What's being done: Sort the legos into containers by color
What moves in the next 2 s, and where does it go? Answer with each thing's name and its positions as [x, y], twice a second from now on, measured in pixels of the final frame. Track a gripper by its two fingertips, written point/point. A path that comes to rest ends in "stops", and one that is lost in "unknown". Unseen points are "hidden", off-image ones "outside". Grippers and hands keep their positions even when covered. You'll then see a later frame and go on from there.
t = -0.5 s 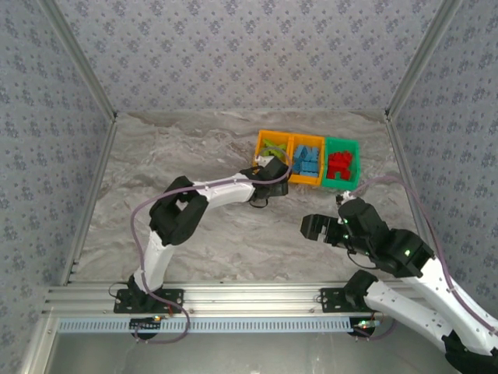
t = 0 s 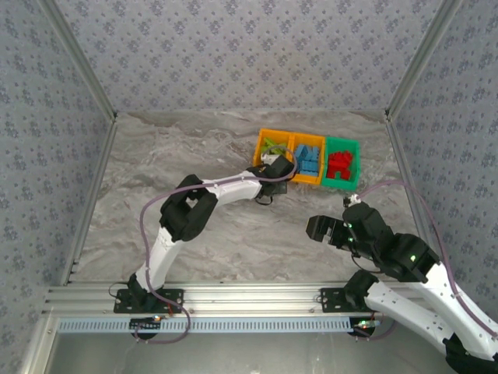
robot's left gripper: [270, 185]/[278, 184] [275, 180]/[282, 180] [295, 141]/[308, 143] [261, 155]/[281, 161] [146, 185]/[176, 183]
robot's right gripper: [310, 224]/[337, 232] [311, 223]/[338, 231] [316, 223]/[343, 231] [326, 210]/[357, 215] [347, 188]/[375, 196]

